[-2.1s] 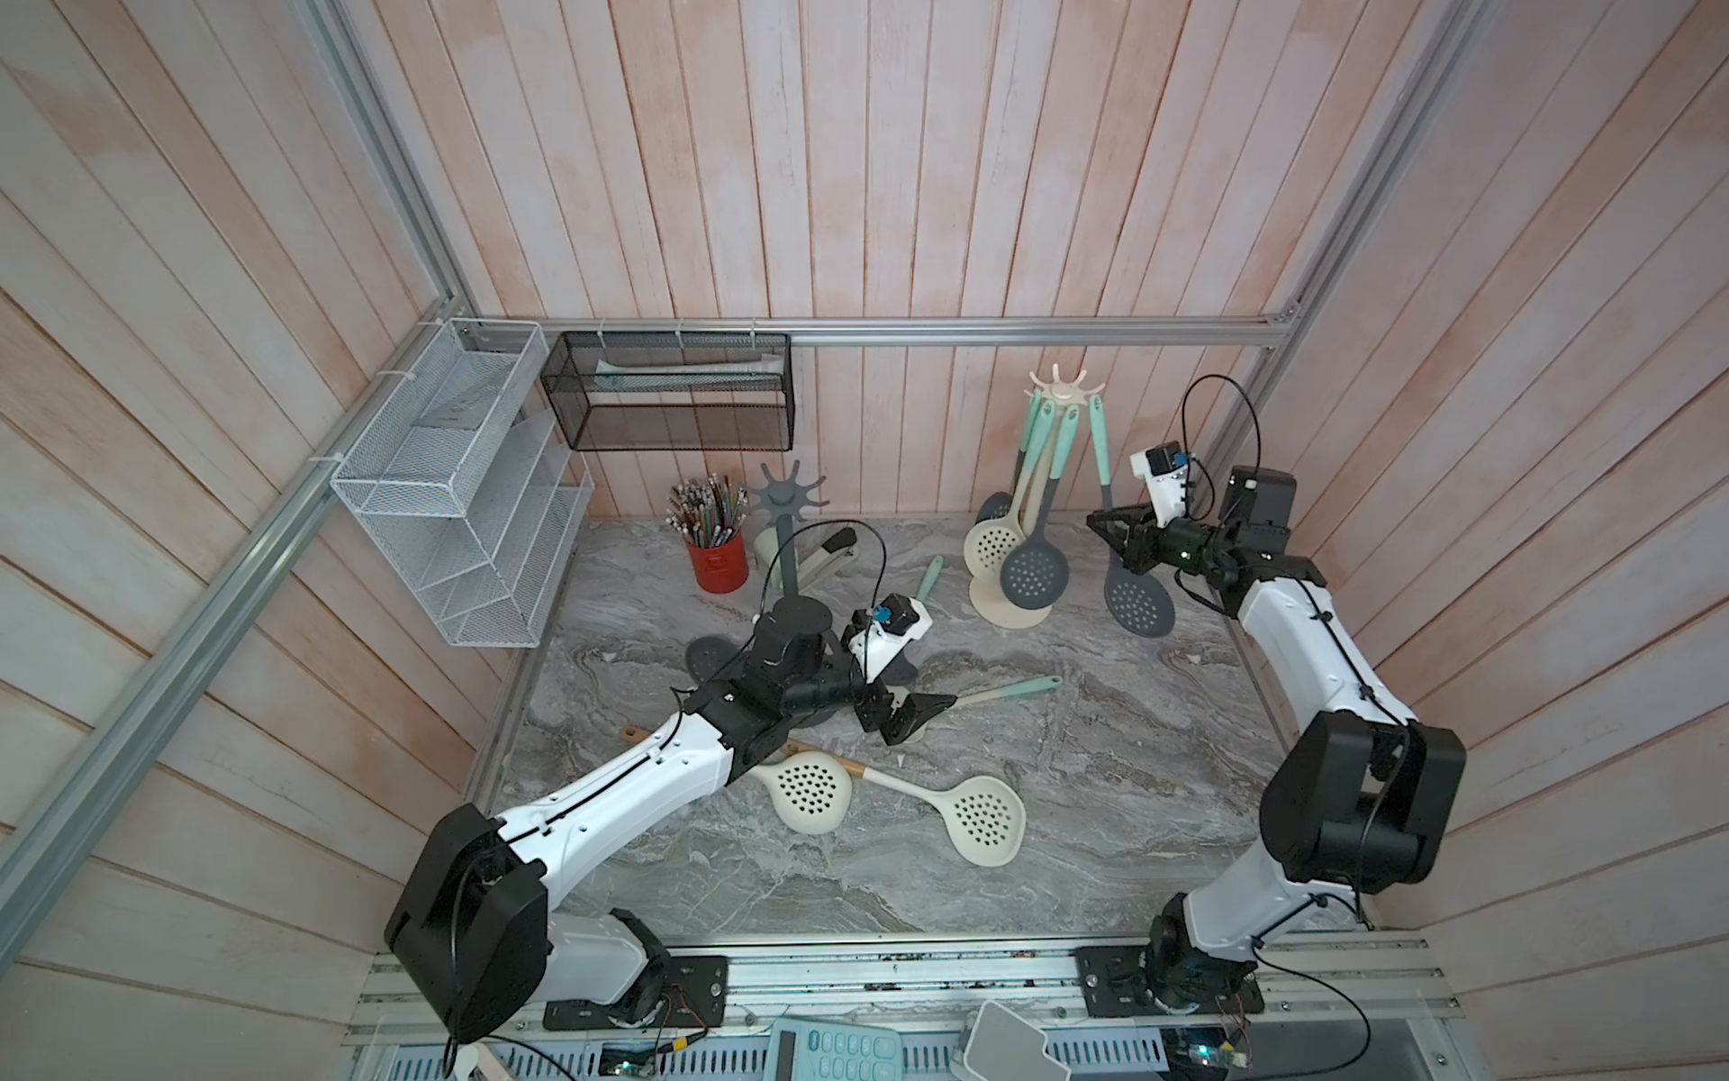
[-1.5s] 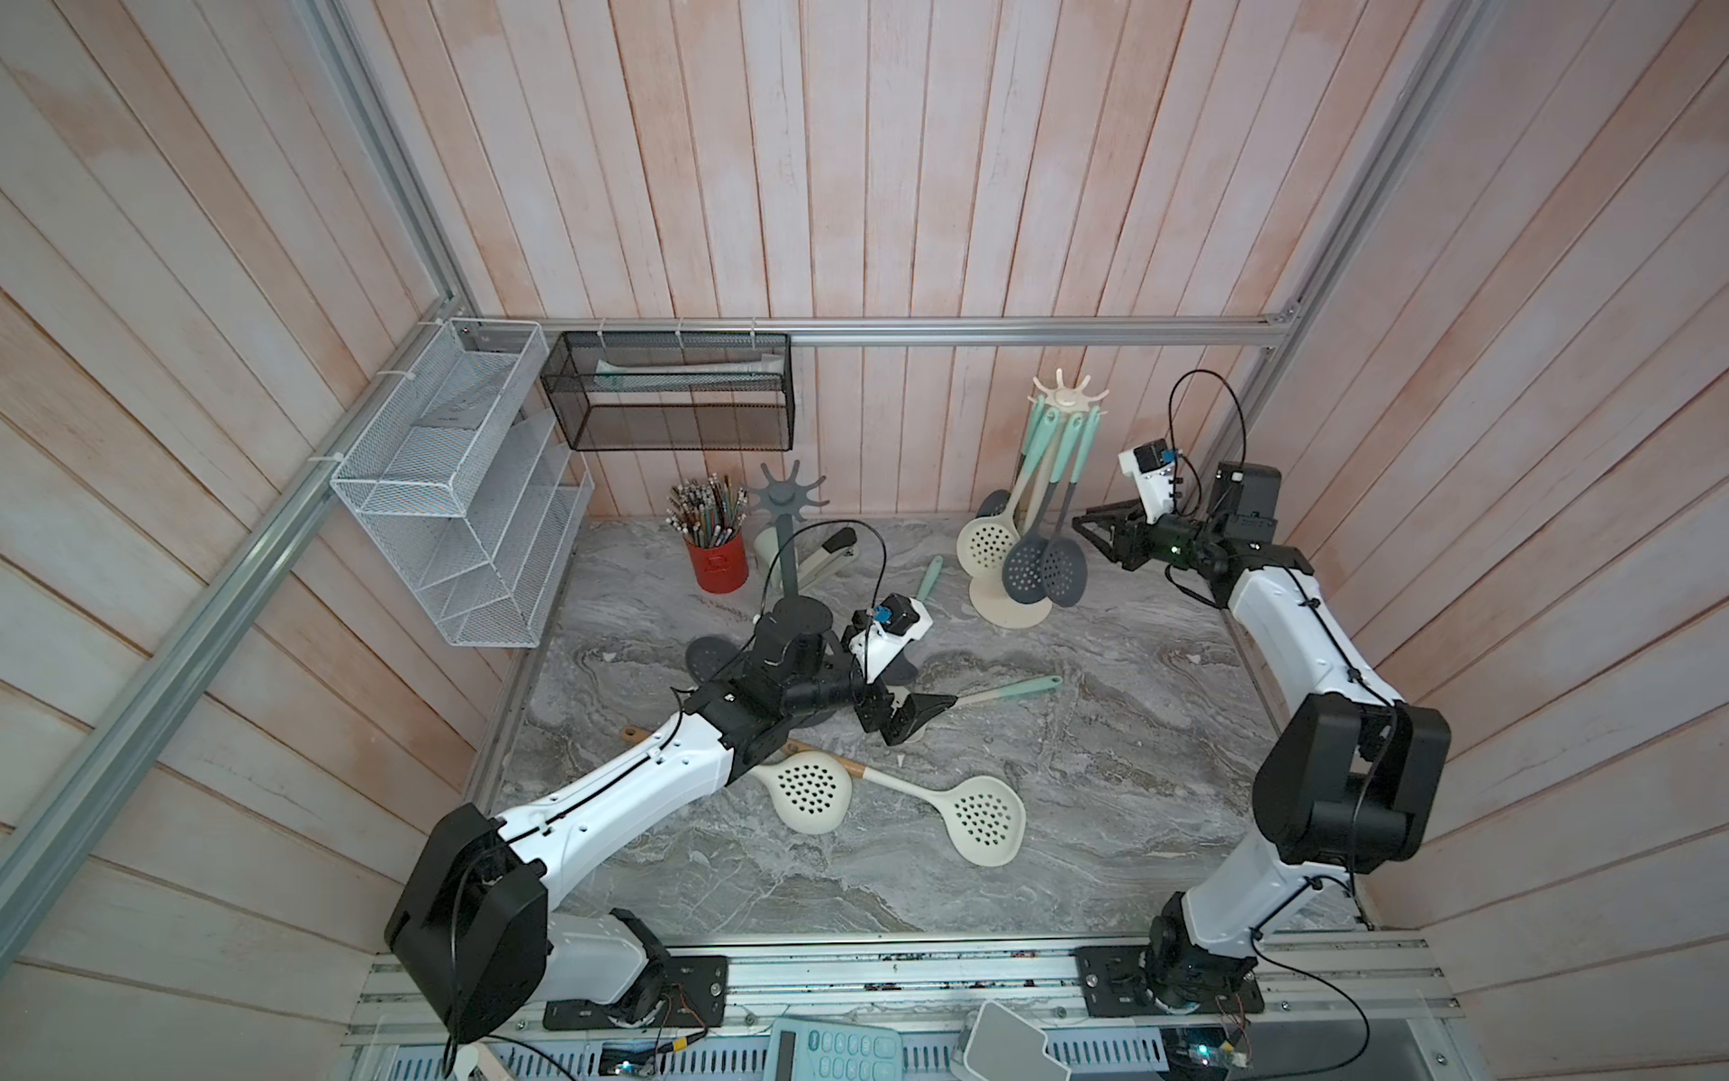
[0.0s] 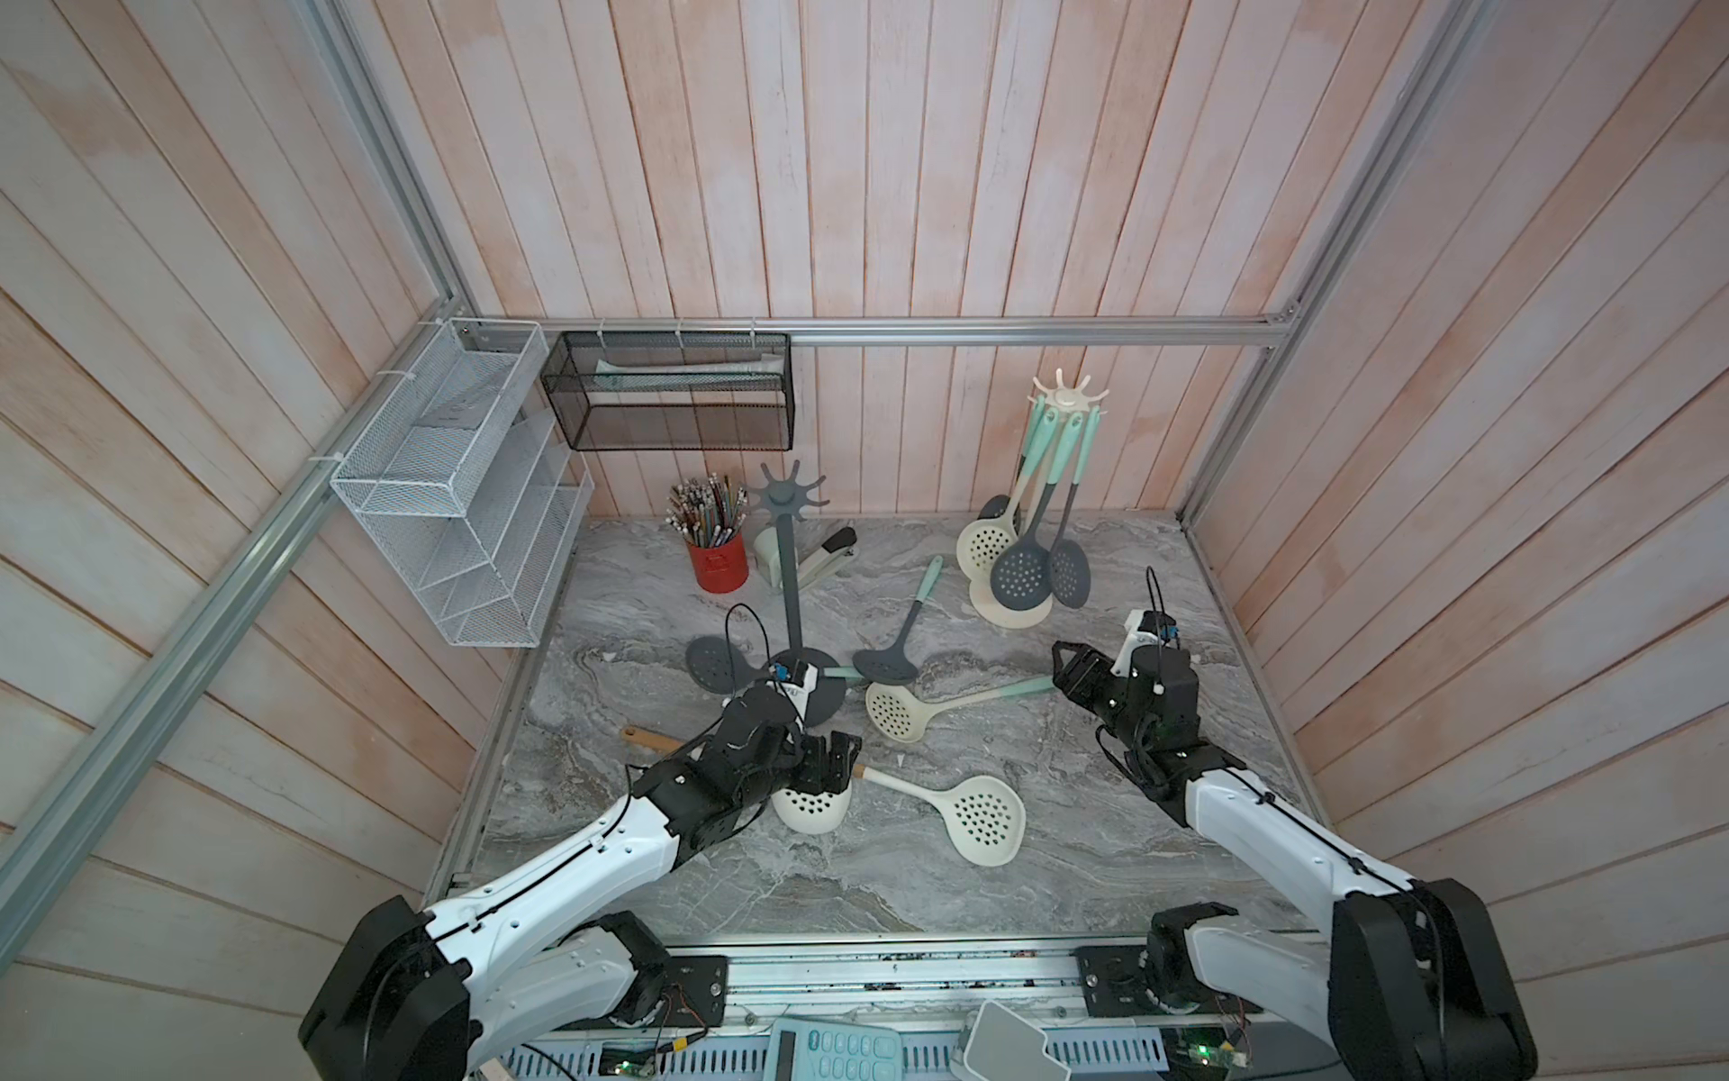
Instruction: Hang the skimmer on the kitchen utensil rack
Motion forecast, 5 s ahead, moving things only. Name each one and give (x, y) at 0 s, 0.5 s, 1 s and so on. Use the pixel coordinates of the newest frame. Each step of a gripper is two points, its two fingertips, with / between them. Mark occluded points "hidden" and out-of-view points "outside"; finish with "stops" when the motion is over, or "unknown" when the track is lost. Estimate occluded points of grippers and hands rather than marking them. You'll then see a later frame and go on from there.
robot's left gripper: (801, 732)/(859, 744) (766, 738)/(818, 731) (765, 738)/(809, 725) (801, 746)/(841, 738) (863, 731)/(906, 728) (897, 690)/(937, 682) (866, 667)/(895, 648) (869, 671)/(890, 655) (862, 670)/(880, 656) (867, 676)/(881, 665) (868, 684)/(882, 672)
robot's right gripper: (1057, 645)/(1088, 663) (1055, 655)/(1081, 676) (1051, 655)/(1075, 677) (1050, 664)/(1072, 685) (1051, 679)/(1070, 702) (1054, 680)/(1072, 703) (1057, 681)/(1074, 703) stops

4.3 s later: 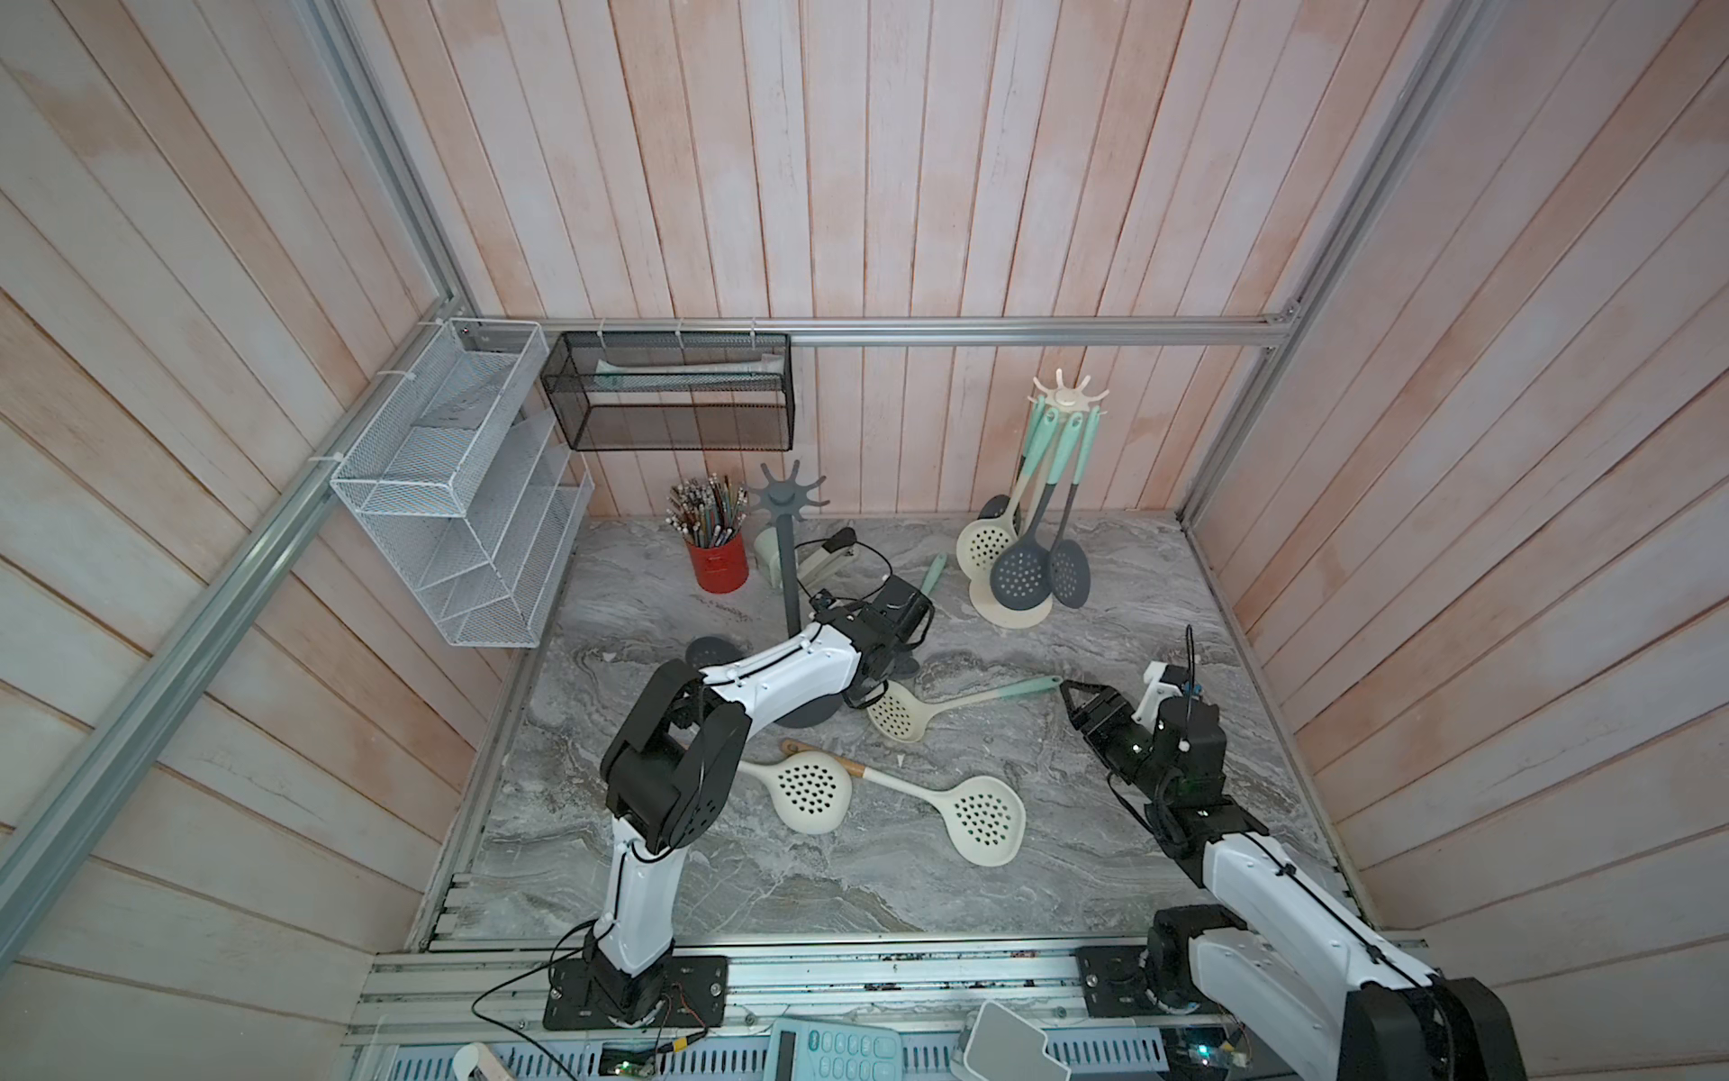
grey round skimmer with mint handle: (900, 635) (910, 635) (912, 635) (913, 635) (920, 637) (928, 644) (951, 652) (978, 662) (1013, 655) (1036, 628) (1048, 619)
robot's left gripper: (865, 668)/(879, 657) (867, 685)/(882, 673) (872, 670)/(876, 666) (870, 666)/(872, 665) (870, 684)/(871, 683) (872, 699)/(874, 698) (872, 716)/(873, 715) (889, 700)/(890, 699) (921, 683)/(922, 683) (942, 642)/(944, 642) (949, 640)/(951, 640)
robot's right gripper: (1065, 684)/(1082, 707) (1066, 687)/(1083, 710) (1070, 685)/(1087, 708) (1073, 684)/(1089, 708) (1074, 686)/(1091, 709) (1077, 686)/(1093, 708) (1083, 690)/(1099, 712) (1091, 693)/(1105, 717) (1137, 682)/(1149, 700) (1127, 667)/(1145, 674) (1123, 638)/(1145, 638)

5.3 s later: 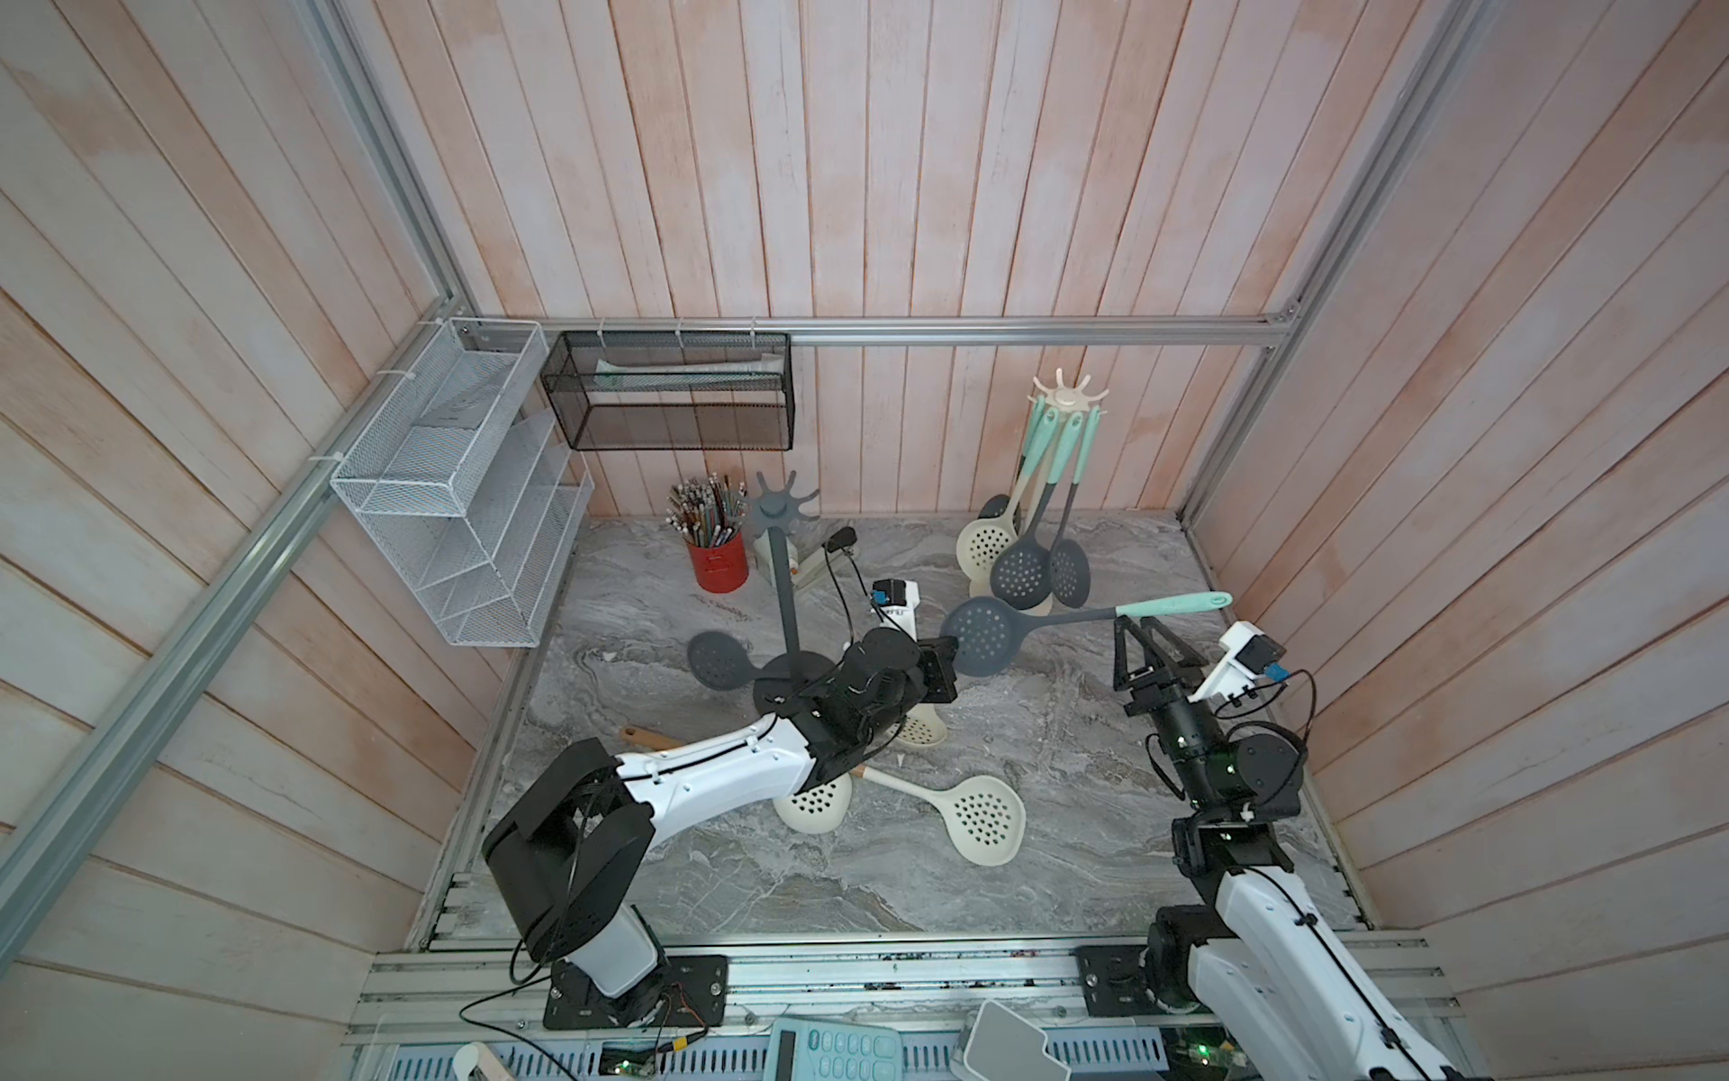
grey round skimmer with mint handle: (1054, 622) (1063, 628) (1085, 650) (1055, 678) (1036, 692) (1043, 689) (1024, 657) (1008, 646) (1010, 639) stops
robot's left gripper: (954, 642)/(955, 642) (958, 647)/(959, 646) (944, 651)/(994, 661) (1013, 625)/(1045, 655) (1043, 646)/(1051, 659) (1044, 643)/(1045, 644) (1016, 608)/(1018, 609) (1001, 604)/(1002, 605) (997, 602)/(999, 603) (1001, 593)/(1003, 594) (989, 583)/(1014, 590)
robot's right gripper: (1122, 618)/(1146, 618) (1141, 594)/(1149, 593) (1125, 555)/(1131, 552) (1050, 593)/(1053, 589) (1025, 602)/(1027, 598) (1033, 599)/(1044, 583) (1040, 619)/(1066, 609) (1008, 650)/(1038, 641) (989, 636)/(1018, 625) (982, 615)/(997, 608) (991, 611)/(998, 607)

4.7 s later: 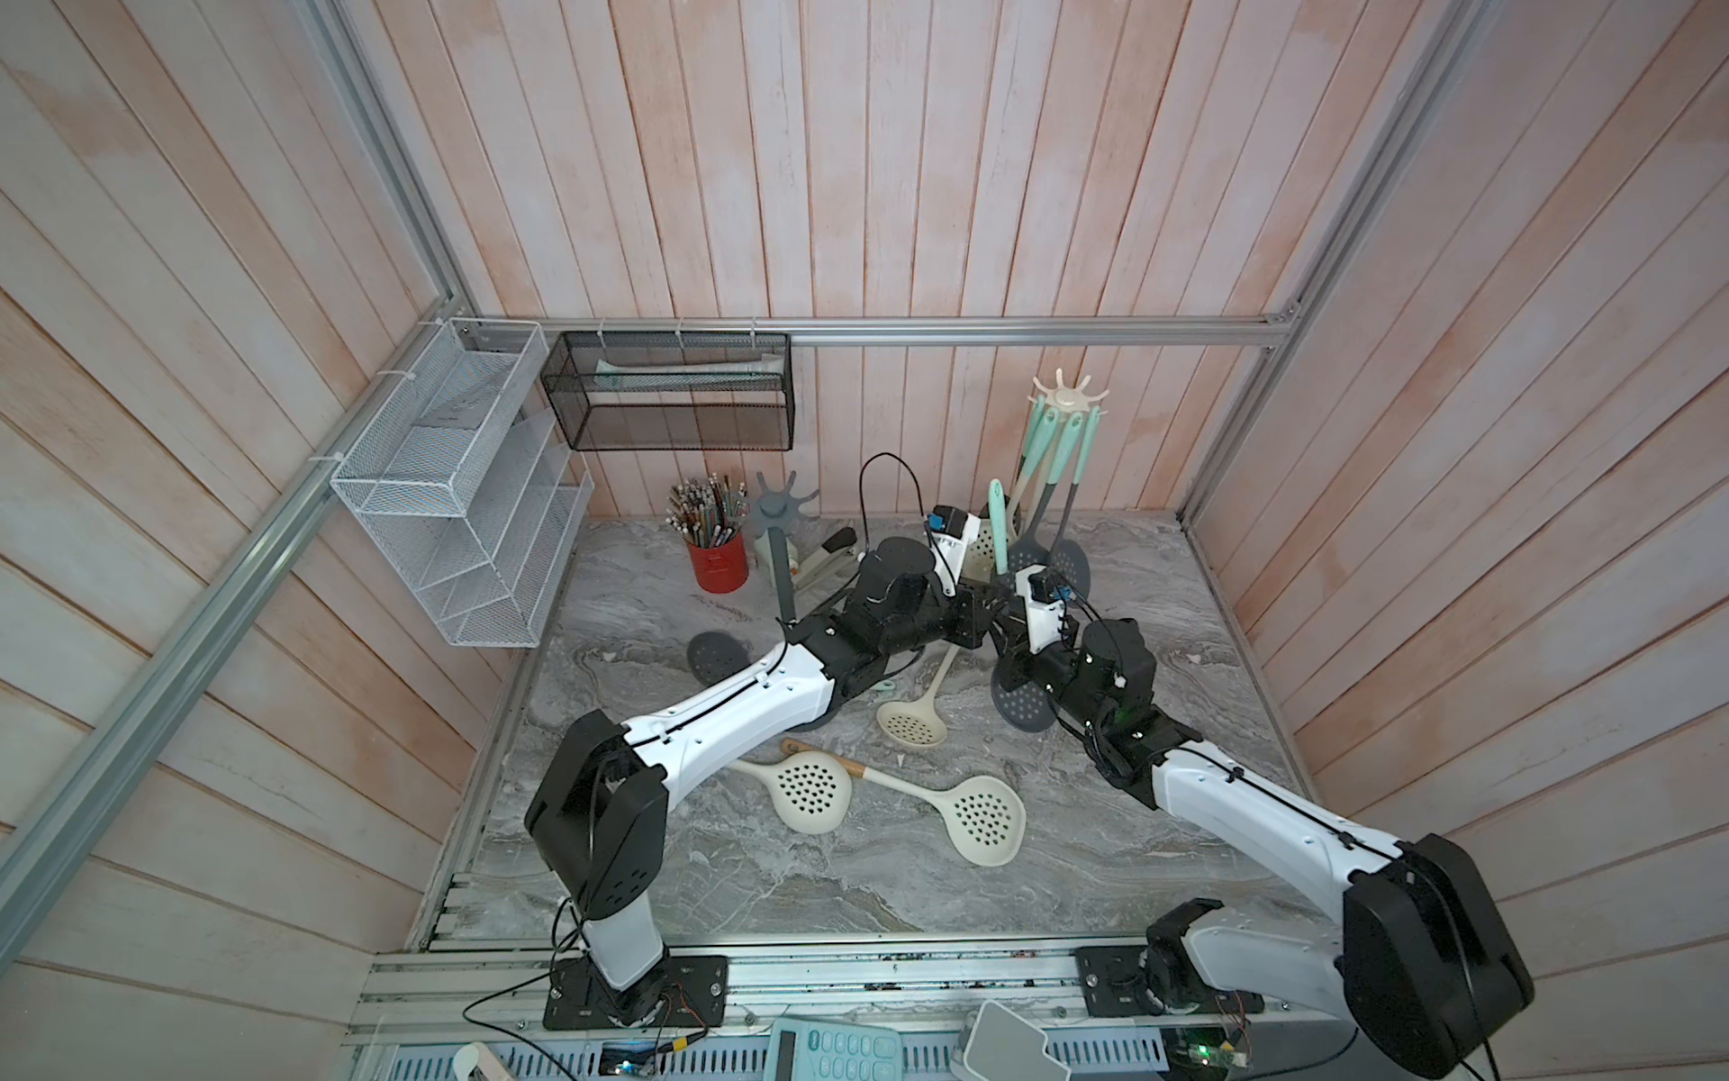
grey round skimmer with mint handle: (1013, 630) (1021, 635) (1011, 644) (1000, 649) (994, 648) (1022, 642) (1072, 610) (1124, 563) (1132, 528) (1134, 502) (1137, 498)
robot's left gripper: (997, 590)/(1010, 594) (980, 561)/(1004, 568) (987, 534)/(1003, 540) (981, 529)/(985, 530) (969, 537)/(973, 538) (955, 536)/(997, 540) (954, 558)/(997, 575) (962, 573)/(1000, 602) (962, 605)/(996, 642) stops
robot's right gripper: (983, 611)/(990, 608) (988, 618)/(995, 614) (975, 638)/(981, 634) (967, 639)/(991, 626) (963, 613)/(984, 605) (987, 605)/(993, 603) (1065, 585)/(1071, 584) (1121, 538)/(1127, 537) (1118, 498)/(1123, 497) (1123, 471)/(1129, 469) (1105, 471)/(1110, 469)

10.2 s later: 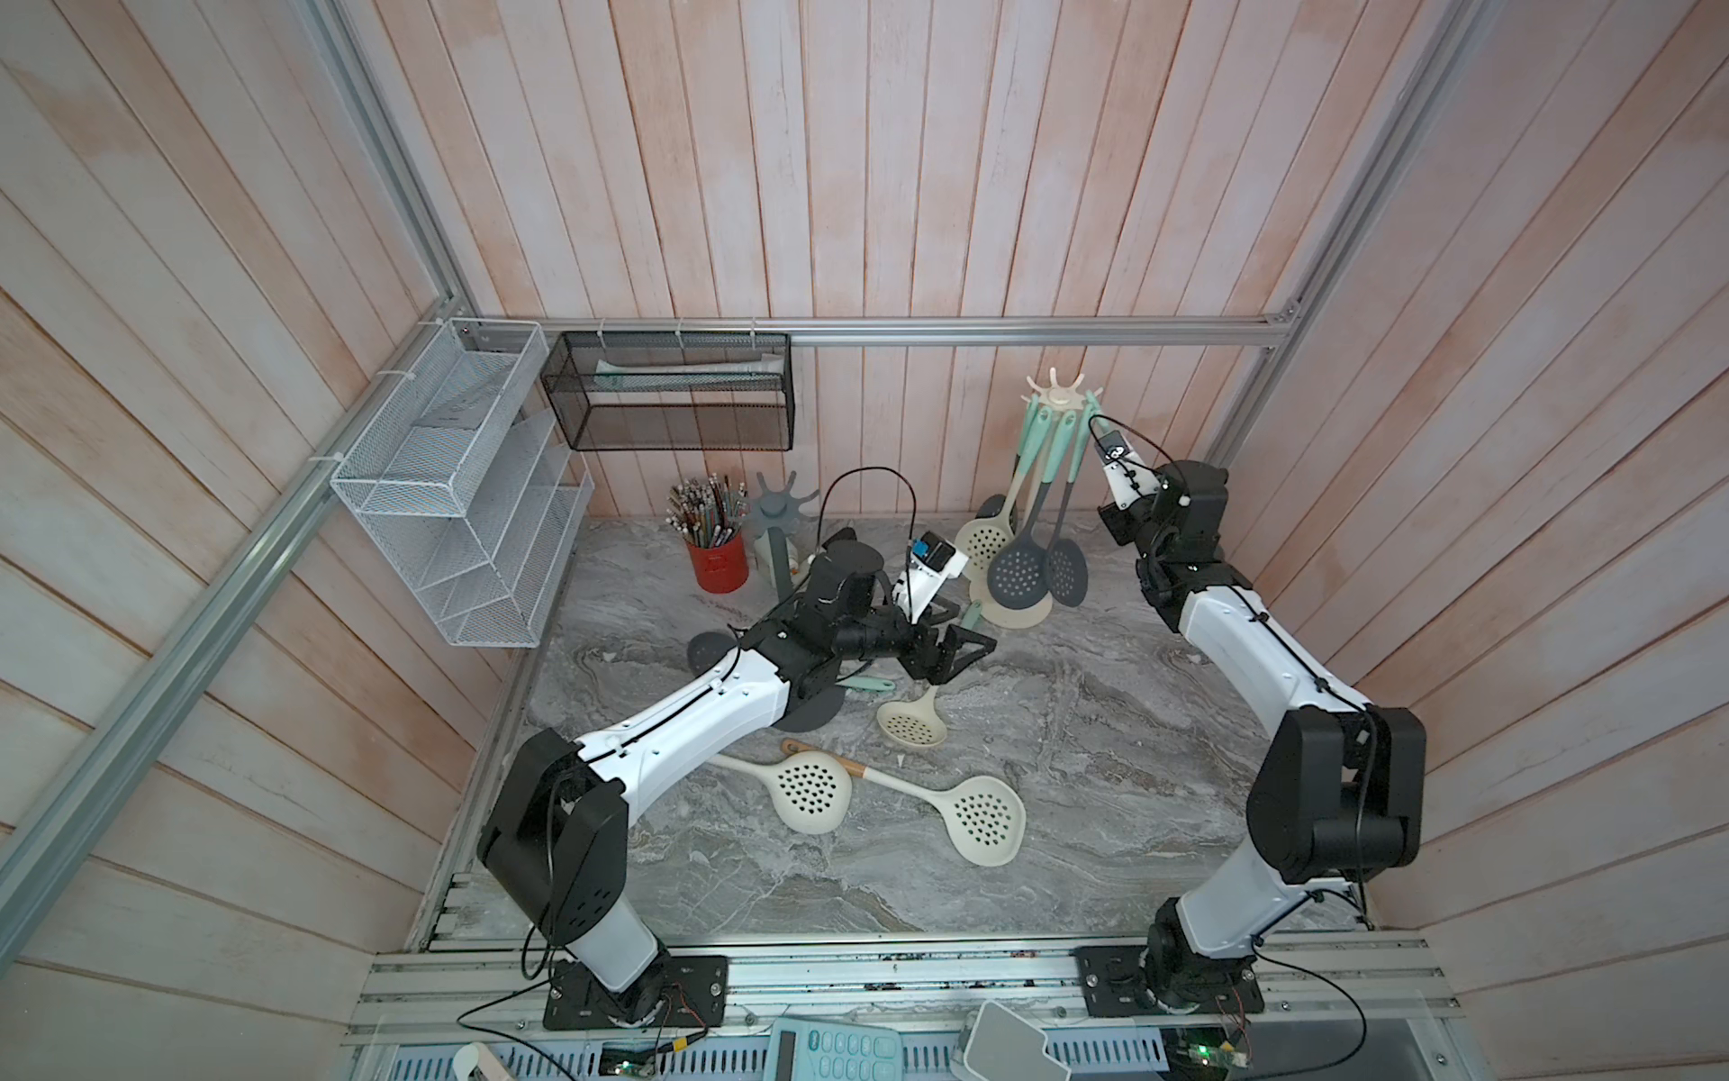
grey round skimmer with mint handle: (1127, 497) (1107, 503) (1087, 505) stops
robot's left gripper: (960, 611)/(993, 645) (960, 611)/(993, 645) (945, 626)/(981, 657) (927, 677)/(967, 702) (906, 716)/(949, 721) (888, 745)/(928, 731) (875, 738)/(908, 712) (870, 744)/(901, 716) (885, 740)/(909, 718) (896, 737)/(906, 727) (895, 734)/(896, 733)
robot's right gripper: (1123, 474)/(1128, 471) (1091, 495)/(1120, 479) (1113, 499)/(1163, 486) (1100, 594)/(1147, 605) (1030, 648)/(1067, 662) (1021, 658)/(1057, 672) (1026, 668)/(1061, 683) (1040, 672)/(1074, 688) (1043, 672)/(1076, 688) (1050, 673)/(1082, 690) (1065, 665)/(1093, 685)

